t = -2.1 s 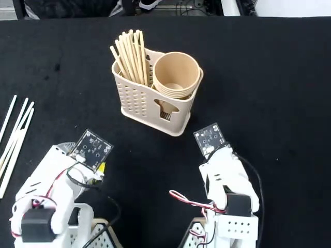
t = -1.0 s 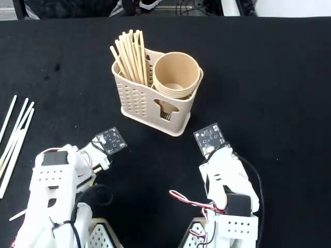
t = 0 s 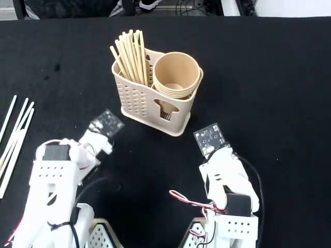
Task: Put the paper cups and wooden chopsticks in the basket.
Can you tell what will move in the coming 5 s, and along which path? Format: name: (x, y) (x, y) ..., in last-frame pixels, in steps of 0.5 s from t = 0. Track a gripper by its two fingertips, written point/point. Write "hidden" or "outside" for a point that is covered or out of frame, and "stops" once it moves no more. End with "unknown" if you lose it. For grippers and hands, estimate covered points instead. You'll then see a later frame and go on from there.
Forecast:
wooden chopstick: hidden hidden hidden (123, 32) (123, 36) (128, 54) (131, 62) (133, 67) (134, 70) stops
wooden chopstick: (10, 141) (10, 141) (10, 141) (10, 141) (10, 141) (10, 141) (10, 141) (10, 141) (10, 141) (7, 139) (10, 132)
wooden chopstick: (12, 144) (12, 144) (12, 144) (12, 144) (12, 144) (12, 144) (12, 144) (12, 144) (12, 144) (9, 142) (10, 137)
wooden chopstick: (17, 153) (17, 153) (17, 153) (17, 153) (17, 153) (17, 153) (17, 153) (17, 153) (17, 153) (26, 155) (32, 157)
wooden chopstick: (7, 160) hidden hidden (7, 160) (7, 160) (7, 160) hidden hidden hidden hidden (4, 145)
wooden chopstick: (2, 137) (2, 137) (2, 137) (2, 137) (2, 137) (2, 137) (2, 137) (2, 137) (2, 137) (1, 128) (1, 121)
left gripper: (74, 165)/(78, 168) (54, 111)/(58, 113) (80, 63)/(84, 64) (105, 16)/(110, 15) (106, 4)/(111, 2) (117, 31)/(128, 32) (81, 66)/(96, 72) (32, 101)/(49, 111) (3, 123)/(22, 136) (8, 127)/(19, 135) (15, 119)/(20, 123)

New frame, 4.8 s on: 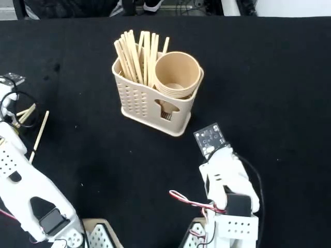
wooden chopstick: (5, 138) (16, 121) (34, 92) (67, 46) (104, 23) (123, 41) (132, 64) (134, 68) stops
wooden chopstick: (6, 141) (15, 133) (43, 123) (77, 115) (77, 115) (77, 115) hidden (77, 115) stops
wooden chopstick: (4, 145) hidden hidden hidden (19, 129) (19, 129) (19, 129) hidden (19, 129) stops
left gripper: (11, 129)/(17, 134) (20, 105)/(25, 108) (29, 63)/(34, 64) (46, 14)/(52, 12) (78, 0)/(86, 0) (104, 10)/(111, 9) (119, 40)/(133, 40) (88, 58)/(108, 62) (60, 89)/(80, 98) (69, 96)/(85, 106) (85, 96)/(98, 106)

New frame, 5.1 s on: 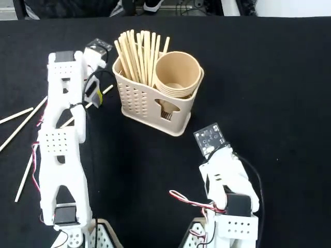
wooden chopstick: (77, 115) (71, 111) (62, 107) (54, 103) (58, 91) (60, 52) (92, 35) (129, 57) (124, 79) stops
left gripper: (87, 96)/(100, 106) (80, 93)/(85, 96) (61, 87)/(66, 90) (43, 81)/(47, 83) (47, 67)/(51, 67) (48, 38)/(55, 36) (81, 28)/(88, 25) (121, 43)/(132, 44) (97, 70)/(119, 77) (39, 119)/(56, 126) (35, 122)/(50, 129)

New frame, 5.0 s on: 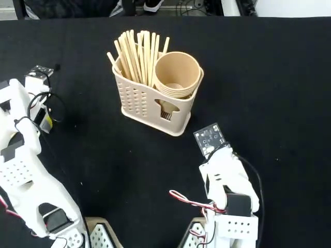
wooden chopstick: hidden (29, 157) hidden hidden (97, 43) (126, 55) (128, 73) stops
left gripper: (35, 122)/(50, 129) (38, 127)/(42, 130) (40, 104)/(44, 107) (51, 67)/(58, 66) (85, 28)/(93, 25) (118, 36)/(130, 34) (105, 51)/(124, 51) (33, 83)/(52, 89) (14, 97)/(30, 106) (7, 95)/(22, 104) (0, 92)/(10, 100)

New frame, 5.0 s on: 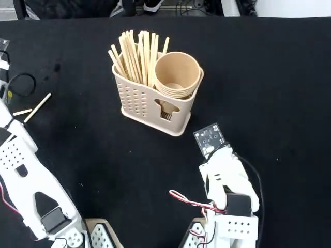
wooden chopstick: (0, 117) (0, 117) (0, 117) (0, 124) hidden hidden (18, 124) (17, 124) (17, 124) (17, 127) hidden
left gripper: (0, 92)/(10, 100) (3, 106)/(16, 117) (5, 109)/(16, 120) (9, 110)/(17, 117) (15, 104)/(21, 108) (26, 99)/(34, 106) (31, 99)/(42, 107) (30, 100)/(40, 109) (32, 104)/(39, 110) (33, 107)/(38, 112) (21, 82)/(26, 85)

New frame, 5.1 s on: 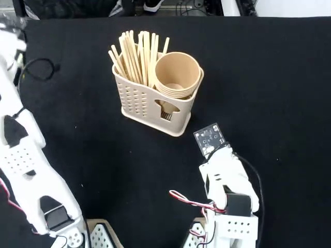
beige plastic basket: (157, 93) (157, 93) (157, 93) (157, 93) (157, 93) (157, 93) (152, 97) (138, 120) (127, 147) (125, 150) (125, 150)
stack of paper cups: (176, 81) (176, 81) (176, 81) (176, 81) (176, 81) (176, 81) (167, 92) (141, 135) (121, 180) (119, 185) (119, 185)
bundle of wooden chopsticks: (141, 68) (141, 68) (141, 68) (141, 68) (141, 68) (141, 68) (131, 75) (105, 120) (88, 176) (84, 179) (84, 179)
wooden chopstick: (134, 70) (134, 70) (134, 70) (134, 70) (134, 70) (134, 70) (126, 76) (103, 120) (85, 174) (82, 176) (82, 176)
wooden chopstick: (134, 68) (134, 68) (134, 68) (134, 68) (134, 68) (134, 68) (126, 74) (102, 119) (84, 173) (81, 175) (81, 175)
wooden chopstick: (125, 78) (125, 78) (125, 78) (125, 78) (125, 78) (125, 78) (119, 83) (99, 122) (82, 171) (78, 173) (78, 173)
wooden chopstick: (128, 74) (128, 74) (128, 74) (128, 74) (128, 74) (128, 74) (121, 80) (100, 121) (83, 172) (79, 174) (79, 174)
wooden chopstick: hidden (36, 57) (68, 64) (96, 42) (107, 40) (122, 58) (123, 75) (102, 121) (86, 176) (82, 179) (82, 179)
wooden chopstick: hidden (34, 57) (64, 65) (93, 43) (105, 41) (120, 59) (122, 76) (100, 121) (84, 175) (80, 178) (80, 178)
left gripper: (18, 75)/(23, 78) (41, 44)/(49, 45) (60, 35)/(68, 34) (77, 9)/(87, 6) (88, 15)/(98, 12) (107, 31)/(119, 30) (110, 57)/(123, 60) (96, 83)/(112, 85) (97, 84)/(116, 82) (79, 101)/(99, 99) (34, 144)/(53, 139)

